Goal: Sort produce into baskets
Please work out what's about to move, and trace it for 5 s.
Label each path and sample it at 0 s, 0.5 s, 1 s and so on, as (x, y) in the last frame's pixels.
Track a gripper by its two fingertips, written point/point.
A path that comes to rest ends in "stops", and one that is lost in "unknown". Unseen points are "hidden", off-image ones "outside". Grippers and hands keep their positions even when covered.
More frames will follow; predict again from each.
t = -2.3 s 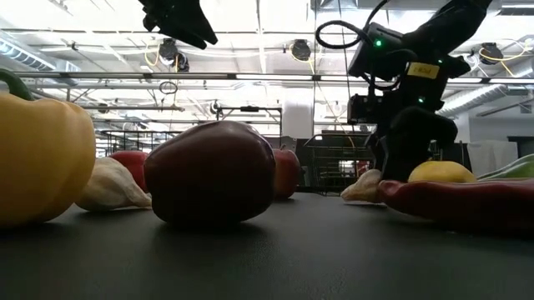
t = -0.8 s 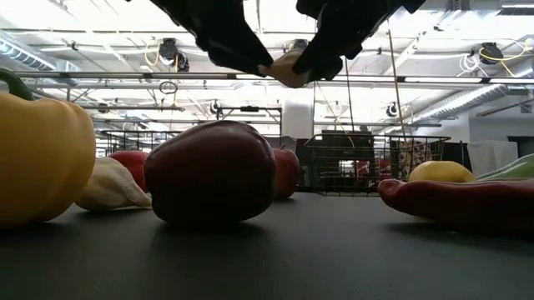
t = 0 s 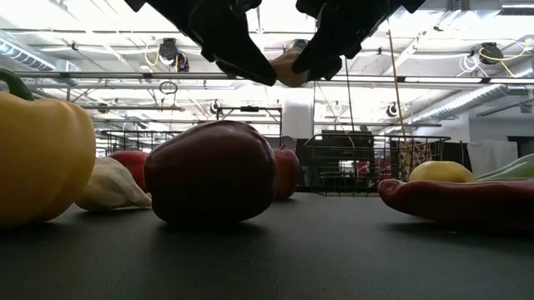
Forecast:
left gripper: (270, 85)/(276, 78) (271, 85)/(276, 78) (271, 84)/(276, 78) (262, 91)/(267, 85) (238, 107)/(244, 103) (215, 123)/(221, 121) (205, 111)/(213, 108) (204, 79)/(214, 73) (204, 53)/(214, 46) (207, 49)/(218, 42) (209, 47)/(220, 38)
right gripper: (293, 70)/(307, 80) (295, 68)/(307, 80) (297, 67)/(308, 81) (304, 66)/(313, 79) (320, 66)/(326, 75) (335, 66)/(339, 72) (362, 76)/(357, 83) (395, 94)/(379, 104) (431, 114)/(407, 126) (477, 137)/(468, 140) (513, 160)/(507, 157)

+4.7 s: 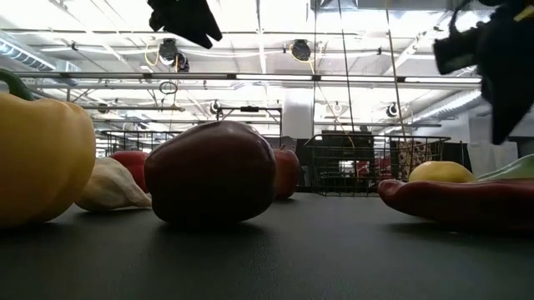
green cucumber: (516, 173) (516, 173) (516, 175) (507, 164) (493, 147) (403, 116) (323, 114) (242, 112) hidden hidden hidden
left gripper: (209, 47)/(220, 39) (209, 47)/(220, 37) (209, 47)/(220, 37) (210, 46)/(221, 37) (210, 46)/(221, 37) (205, 42)/(216, 33) (192, 39)/(204, 33) (180, 36)/(193, 33) (178, 30)/(190, 25) (177, 27)/(188, 22) (176, 32)/(187, 26)
right gripper: (496, 144)/(492, 142) (524, 171)/(517, 167) (531, 180)/(522, 173) (520, 175)/(514, 166) (498, 161)/(499, 151) (402, 122)/(414, 116) (315, 119)/(333, 116) (228, 116)/(253, 116) (207, 119)/(233, 118) (218, 98)/(241, 98) (288, 44)/(297, 52)

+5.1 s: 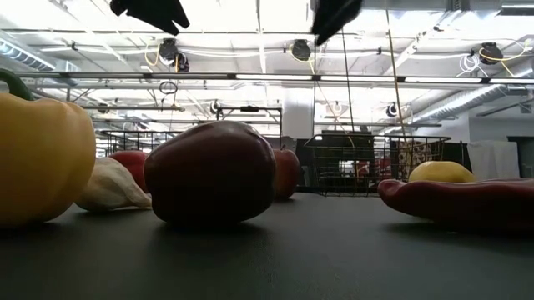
left gripper: (176, 34)/(187, 27) (183, 60)/(192, 53) (204, 78)/(223, 62) (181, 101)/(197, 87) (142, 134)/(164, 120) (113, 159)/(136, 154) (92, 169)/(126, 185) (95, 172)/(127, 193) (109, 176)/(130, 193) (110, 160)/(123, 171) (109, 139)/(113, 143)
right gripper: (313, 34)/(317, 45) (382, 74)/(388, 77) (391, 81)/(399, 83) (381, 68)/(384, 77) (377, 70)/(381, 75) (364, 67)/(368, 70) stops

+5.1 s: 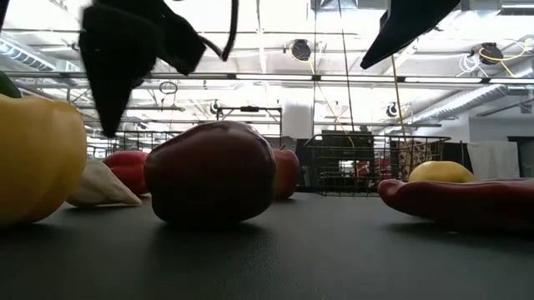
white garlic bulb: (98, 184) (98, 184) (101, 184) (117, 184) (133, 184) (144, 184) (147, 184) (147, 184) (146, 184) (140, 183) (141, 174)
left gripper: (108, 135)/(111, 137) (99, 134)/(107, 132) (92, 133)/(104, 127) (97, 134)/(108, 127) (101, 134)/(113, 127) (110, 140)/(125, 132) (125, 152)/(148, 144) (131, 173)/(153, 164) (126, 187)/(147, 177) (126, 190)/(144, 180) (128, 179)/(143, 170)

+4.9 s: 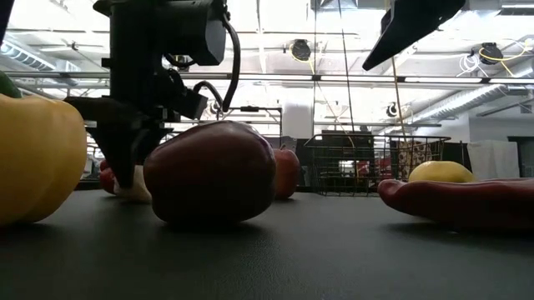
white garlic bulb: (139, 183) (149, 137) (191, 83) hidden hidden hidden hidden hidden hidden hidden hidden
left gripper: (125, 188)/(141, 179) (138, 142)/(153, 136) (186, 87)/(191, 81) (180, 105)/(189, 106) (175, 108)/(187, 111) (164, 56)/(175, 44) (108, 18)/(115, 14) (43, 49)/(54, 42) (29, 83)/(39, 75) (18, 78)/(36, 87) (9, 92)/(26, 94)
right gripper: (362, 67)/(366, 71) (362, 67)/(366, 71) (362, 67)/(366, 71) (364, 69)/(369, 72) (366, 70)/(370, 74) (361, 73)/(365, 77) (347, 83)/(351, 86) (341, 77)/(346, 81) stops

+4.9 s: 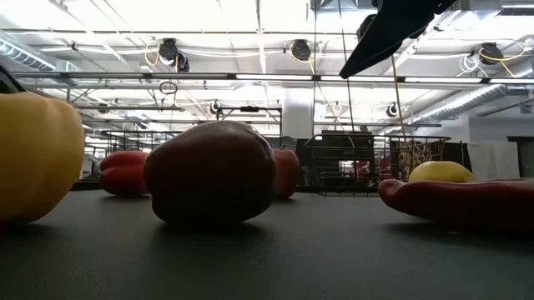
yellow bell pepper: (31, 155) (34, 151) (139, 50) (159, 65) (174, 84) (181, 107) (188, 131) hidden hidden hidden hidden
left gripper: (8, 92)/(25, 93) (12, 92)/(28, 95) (122, 13)/(133, 11) (154, 41)/(161, 39) (174, 69)/(180, 67) (177, 95)/(185, 92) (181, 121)/(189, 117) (195, 108)/(204, 106) (171, 104)/(178, 103) (126, 109)/(131, 106) (100, 123)/(105, 121)
right gripper: (340, 75)/(344, 79) (337, 73)/(341, 77) (329, 71)/(333, 75) (328, 71)/(332, 75) (329, 72)/(333, 76) (333, 75)/(338, 79) (338, 78)/(342, 81) (342, 80)/(346, 84) (302, 70)/(308, 80) (210, 100)/(215, 108) (165, 129)/(169, 136)

